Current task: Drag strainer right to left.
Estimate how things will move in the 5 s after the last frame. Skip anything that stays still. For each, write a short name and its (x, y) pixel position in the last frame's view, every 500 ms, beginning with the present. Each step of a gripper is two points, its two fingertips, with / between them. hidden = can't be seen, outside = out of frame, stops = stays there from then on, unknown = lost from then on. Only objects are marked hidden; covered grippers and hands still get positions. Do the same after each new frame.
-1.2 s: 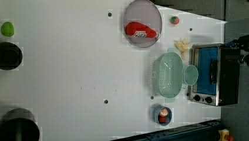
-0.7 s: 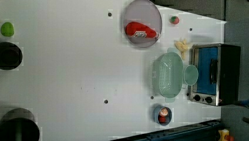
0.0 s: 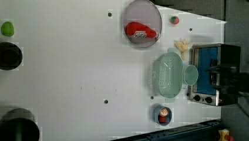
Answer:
green oval strainer: (168, 75) (168, 75) (165, 75) (161, 75) (158, 75) (147, 76) (132, 79) (124, 76) (118, 72) (105, 75) (96, 78)
robot gripper: (205, 70)/(213, 87) (177, 67)/(182, 83) (161, 66)/(165, 82) (155, 67)/(159, 83) (150, 67)/(152, 84) (137, 68)/(140, 85) (119, 70)/(122, 87) (111, 67)/(113, 86) (104, 63)/(106, 83) (89, 65)/(91, 86) (79, 69)/(82, 90)

